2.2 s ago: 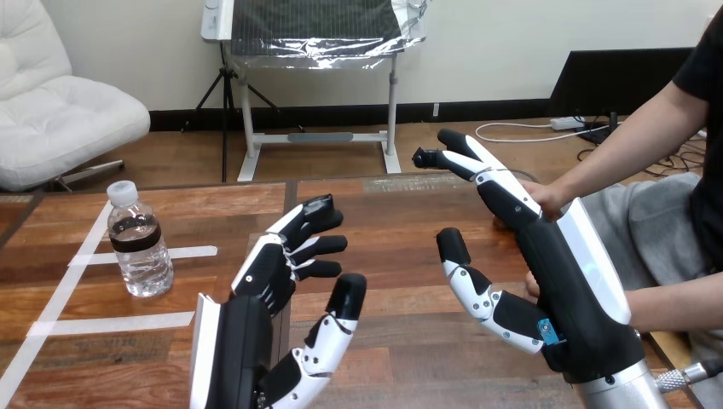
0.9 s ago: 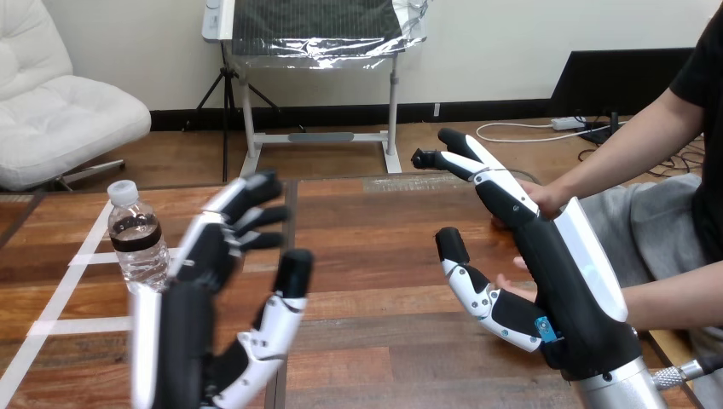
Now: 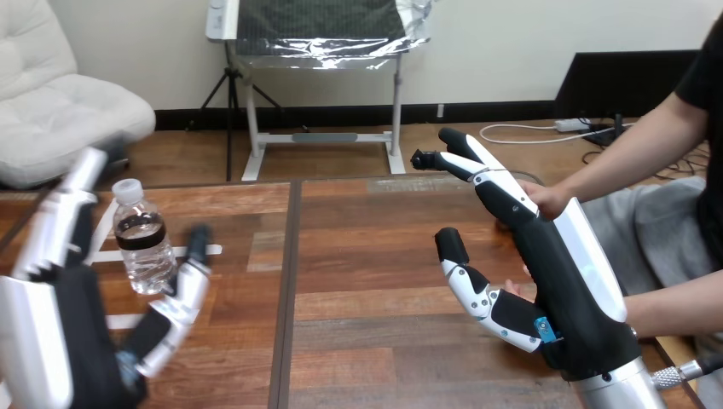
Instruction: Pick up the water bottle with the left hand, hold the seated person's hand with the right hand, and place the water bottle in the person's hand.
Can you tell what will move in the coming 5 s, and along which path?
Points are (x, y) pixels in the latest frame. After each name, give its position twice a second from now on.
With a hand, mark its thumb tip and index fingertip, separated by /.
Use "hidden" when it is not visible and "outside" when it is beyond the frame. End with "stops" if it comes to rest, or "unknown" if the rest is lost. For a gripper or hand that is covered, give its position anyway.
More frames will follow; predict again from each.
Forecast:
left robot hand: (201, 229)/(122, 141) (169, 209)/(56, 119) (160, 201)/(20, 121) (166, 199)/(26, 128) (178, 198)/(53, 133) (186, 197)/(73, 139) (190, 197)/(81, 146) (195, 199)/(89, 151) (197, 203)/(93, 157) (195, 210)/(95, 164) (192, 221)/(98, 174)
right robot hand: (445, 233)/(413, 160) (442, 233)/(411, 160) (441, 234)/(409, 161) (441, 233)/(408, 161) (440, 232)/(406, 160) (439, 232)/(406, 160) (439, 231)/(405, 161) (439, 232)/(405, 164) (438, 235)/(404, 169) (438, 239)/(404, 174) (438, 240)/(404, 177)
person's right hand: (505, 192)/(498, 220) (522, 152)/(518, 178) outside outside outside outside outside outside (483, 131)/(477, 153) (468, 164)/(461, 189) (459, 190)/(455, 209)

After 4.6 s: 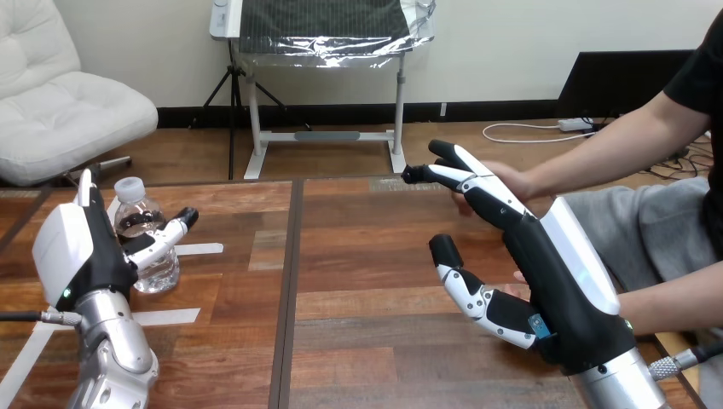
clear plastic water bottle: (145, 240) (145, 240) (145, 240) (145, 240) (145, 240) (149, 238) (158, 241) (161, 244) (165, 247) (169, 248) (179, 249)
left robot hand: (194, 211)/(95, 166) (191, 224)/(98, 176) (191, 225)/(105, 180) (192, 226)/(112, 183) (192, 227)/(119, 186) (193, 228)/(128, 189) (190, 236)/(134, 193) (191, 239)/(138, 196) (192, 242)/(142, 200) (195, 243)/(147, 200) (205, 244)/(158, 202)
right robot hand: (438, 240)/(404, 175) (438, 241)/(404, 177) (438, 242)/(404, 180) (438, 243)/(404, 182) (437, 244)/(403, 184) (436, 246)/(402, 188) (436, 247)/(401, 192) (438, 248)/(402, 195) stops
person's left hand: (514, 275)/(495, 287) (513, 275)/(495, 287) (511, 276)/(493, 288) (508, 278)/(491, 288) (506, 279)/(489, 289) (509, 278)/(489, 289) (509, 273)/(490, 288) (506, 268)/(489, 283) (503, 262)/(487, 279) (501, 264)/(487, 281) (501, 268)/(487, 285)
person's right hand: (463, 175)/(456, 201) (458, 194)/(454, 211) (459, 195)/(456, 214) stops

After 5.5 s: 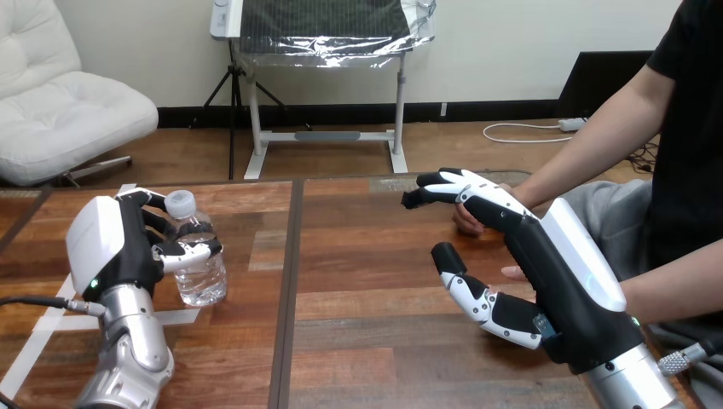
clear plastic water bottle: (194, 252) (225, 256) (255, 270) (277, 282) (291, 291) (304, 299) (308, 300) (312, 296) (317, 287) (324, 272) (330, 258)
left robot hand: (218, 245)/(173, 204) (242, 253)/(193, 212) (273, 267)/(225, 223) (295, 281)/(250, 230) (309, 290)/(265, 237) (323, 298)/(279, 244) (326, 299)/(283, 244) (330, 297)/(287, 239) (335, 289)/(292, 230) (341, 276)/(298, 215) (349, 265)/(305, 200)
right robot hand: (441, 247)/(403, 201) (443, 249)/(407, 202) (443, 250)/(408, 202) (443, 250)/(408, 202) (442, 251)/(408, 201) (441, 253)/(409, 199) (439, 260)/(422, 180) (455, 279)/(451, 167) (491, 296)/(487, 168) (532, 314)/(516, 184) (570, 340)/(531, 223)
person's right hand: (459, 199)/(455, 218) (459, 200)/(455, 218) (459, 200)/(455, 218) (487, 149)/(479, 171) outside outside outside outside outside outside outside

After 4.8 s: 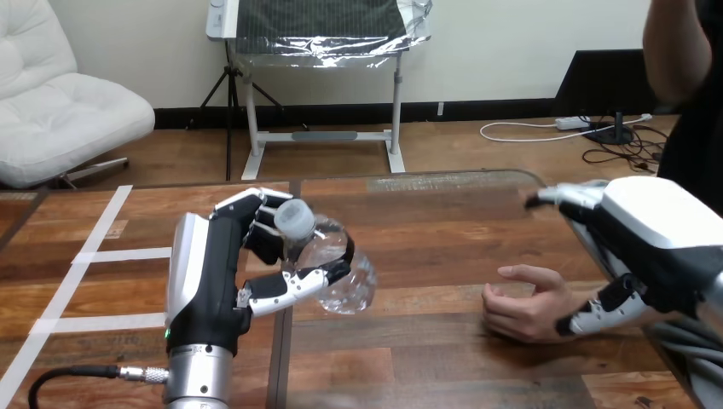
left robot hand: (347, 266)/(302, 201) (352, 264)/(311, 199) (357, 260)/(314, 194) (359, 266)/(317, 199) (360, 266)/(317, 200) (358, 265)/(316, 198) (354, 263)/(312, 198) stops
right robot hand: (558, 328)/(526, 204) (587, 358)/(539, 251) (599, 364)/(543, 269) (626, 368)/(568, 281) (641, 381)/(587, 290) (647, 380)/(594, 290) (649, 377)/(598, 288) (652, 377)/(602, 289) (649, 378)/(605, 291) (639, 371)/(602, 293) (629, 361)/(598, 293)
person's right hand: outside outside outside outside outside outside outside (540, 76)/(531, 100) (467, 178)/(462, 197) (465, 194)/(460, 203) (466, 195)/(460, 204)

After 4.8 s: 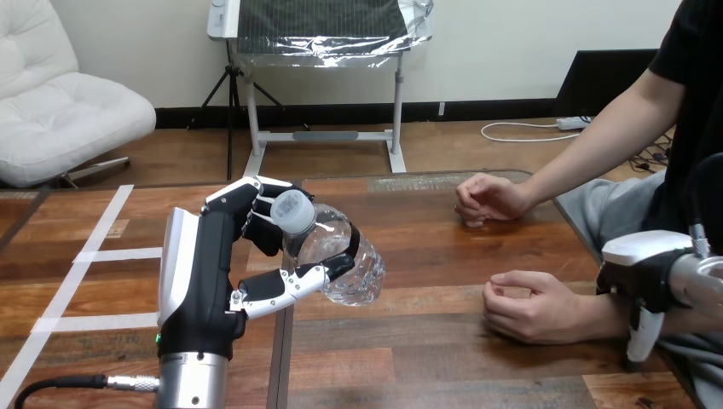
left robot hand: (351, 261)/(308, 194) (350, 264)/(308, 198) (348, 268)/(305, 203) (348, 268)/(305, 203) (346, 268)/(304, 203) (344, 267)/(302, 203) (340, 266)/(298, 203) (339, 266)/(296, 203) (340, 267)/(297, 203) (341, 266)/(299, 203) (345, 262)/(302, 198)
right robot hand: (633, 364)/(600, 294) (624, 356)/(596, 293) (618, 348)/(590, 289) (613, 342)/(585, 285) (611, 338)/(585, 282) (610, 337)/(585, 281) (609, 337)/(586, 281) (605, 336)/(585, 281) (602, 335)/(582, 280) (596, 336)/(580, 278) (594, 339)/(580, 275)

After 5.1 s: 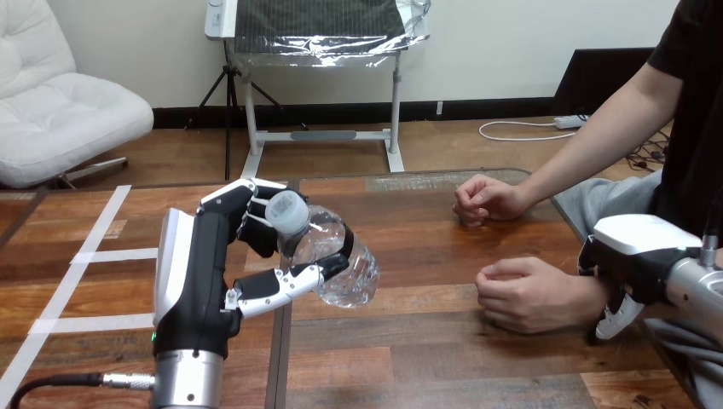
clear plastic water bottle: (324, 251) (339, 240) (358, 233) (360, 234) (366, 232) (371, 230) (381, 226) (400, 219) (419, 211) (427, 209) (435, 207)
left robot hand: (346, 261)/(303, 197) (358, 251)/(315, 185) (377, 243)/(334, 179) (380, 243)/(338, 180) (385, 241)/(343, 176) (391, 239)/(349, 174) (401, 235)/(358, 170) (421, 229)/(378, 163) (448, 224)/(403, 154) (456, 222)/(411, 152) (465, 221)/(418, 150)
right robot hand: (593, 340)/(581, 275) (590, 323)/(578, 258) (581, 307)/(569, 236) (569, 296)/(559, 223) (560, 288)/(550, 212) (556, 283)/(545, 206) (551, 277)/(539, 198) (544, 271)/(531, 189) (538, 269)/(524, 185) stops
person's left hand: (480, 271)/(477, 282) (477, 252)/(469, 266) (464, 241)/(446, 291) (448, 223)/(441, 299) (435, 212)/(429, 294) (429, 207)/(423, 290) (422, 200)/(415, 282) (421, 194)/(408, 277) (432, 189)/(408, 279) (433, 187)/(412, 266) (434, 185)/(415, 254)

